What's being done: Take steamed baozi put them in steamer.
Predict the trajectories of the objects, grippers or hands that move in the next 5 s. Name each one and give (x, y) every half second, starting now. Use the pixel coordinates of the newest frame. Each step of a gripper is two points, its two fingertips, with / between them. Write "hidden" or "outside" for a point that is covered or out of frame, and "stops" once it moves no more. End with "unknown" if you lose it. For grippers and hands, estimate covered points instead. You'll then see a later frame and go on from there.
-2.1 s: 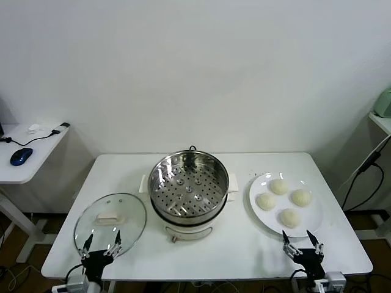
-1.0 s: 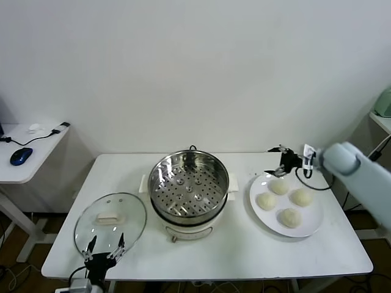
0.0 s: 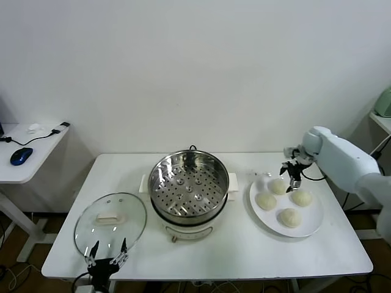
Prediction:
white baozi: (279, 186) (277, 186) (271, 185) (244, 179) (218, 174) (196, 170) (191, 171) stops
robot's right gripper: (282, 177)/(287, 195) (278, 178)/(282, 195) (279, 174)/(283, 187) (232, 130)/(242, 144) (192, 159)/(210, 165) (186, 171)/(203, 175) (181, 170)/(199, 174) (189, 152)/(211, 160) (254, 155)/(269, 173) (269, 184)/(276, 204) (267, 191)/(271, 210)

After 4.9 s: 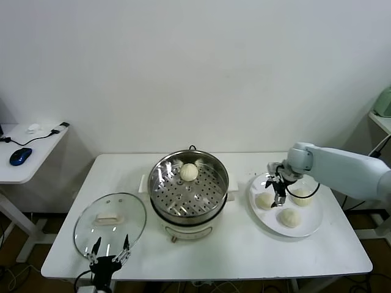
white baozi: (266, 201) (265, 200) (255, 167) (194, 165) (170, 181) (168, 185) stops
white baozi: (290, 217) (290, 217) (290, 217) (290, 217) (290, 217) (290, 217) (290, 217) (290, 217) (290, 217) (290, 217) (286, 205)
robot's left gripper: (101, 238)/(127, 234) (100, 237)/(127, 234) (101, 234)/(128, 231) (103, 229)/(130, 227) (103, 230)/(130, 227) (103, 229)/(129, 226) (101, 226)/(128, 223) (101, 228)/(128, 225) stops
robot's right gripper: (267, 190)/(272, 209) (267, 191)/(270, 207) (245, 153)/(247, 170) (186, 162)/(186, 180) (172, 176)/(172, 193) (171, 172)/(172, 194) (227, 150)/(233, 171) (282, 184)/(289, 205) (289, 205)/(296, 226) (289, 209)/(294, 227) (285, 198)/(290, 215)

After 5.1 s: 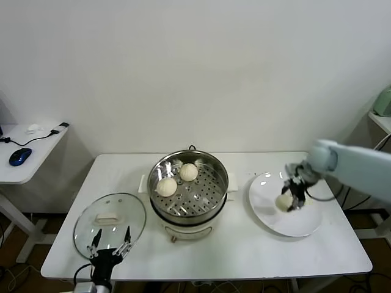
white baozi: (285, 203) (236, 172) (199, 191) (190, 204) stops
white baozi: (301, 197) (301, 197) (301, 197) (301, 197) (301, 197) (301, 197) (301, 197) (301, 197) (301, 197) (289, 178) (241, 156)
robot's left gripper: (101, 229)/(128, 226) (100, 228)/(127, 226) (98, 229)/(125, 226) (98, 229)/(125, 226) (100, 228)/(128, 225) (98, 227)/(126, 224) (98, 232)/(125, 229) (97, 235)/(125, 232) (97, 236)/(124, 232) (98, 235)/(126, 232) (99, 233)/(127, 230)
robot's right gripper: (280, 187)/(286, 204) (213, 159)/(229, 174) (187, 193)/(208, 199) (176, 203)/(200, 206) (192, 179)/(216, 187) (270, 153)/(286, 172) (299, 176)/(308, 196) (302, 186)/(308, 205) (301, 189)/(305, 205) (290, 165)/(295, 180) (232, 146)/(237, 163)

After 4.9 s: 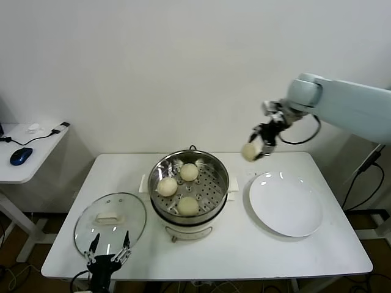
white baozi: (250, 152) (205, 170) (208, 186) stops
robot's left gripper: (99, 234)/(127, 231) (96, 233)/(124, 230) (96, 233)/(124, 229) (96, 232)/(124, 229) (97, 228)/(125, 224) (93, 216)/(122, 214) (86, 208)/(115, 209) (77, 209)/(101, 218) (91, 214)/(104, 225) (97, 207)/(106, 218) (100, 202)/(107, 214)
robot's right gripper: (244, 144)/(250, 162) (205, 164)/(210, 182) (209, 178)/(213, 195) (208, 173)/(214, 193) (200, 128)/(197, 149) (252, 117)/(236, 131) (292, 169)/(272, 174) (298, 204)/(276, 207) (299, 213)/(277, 214) (305, 214)/(282, 215) (304, 214)/(281, 216)

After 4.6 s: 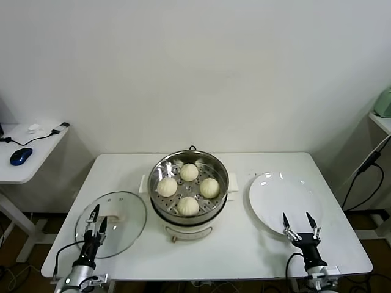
glass lid with white handle: (111, 225) (111, 224) (111, 223) (103, 219) (89, 201) (117, 183) (158, 181) (190, 181) stops
robot's left gripper: (99, 205)/(107, 217) (100, 203)/(107, 215) (104, 202)/(109, 211) (102, 205)/(102, 206) (81, 184)/(82, 185) (109, 164)/(110, 165) (156, 160)/(157, 161) (185, 161)/(186, 162) (188, 164)/(189, 165) stops
robot's right gripper: (306, 214)/(282, 215) (304, 215)/(281, 216) (305, 214)/(282, 216) (304, 214)/(281, 216) (309, 215)/(284, 217) (312, 218)/(287, 220) (313, 219)/(288, 221) (319, 222)/(294, 223) stops

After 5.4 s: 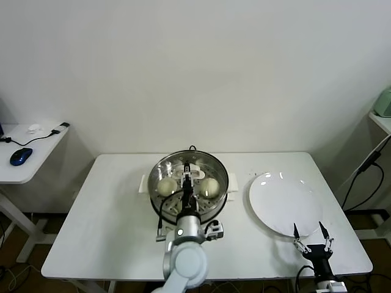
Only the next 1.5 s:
robot's left gripper: (187, 162)/(189, 170) (174, 157)/(181, 174) (112, 160)/(136, 172) (101, 203)/(126, 207)

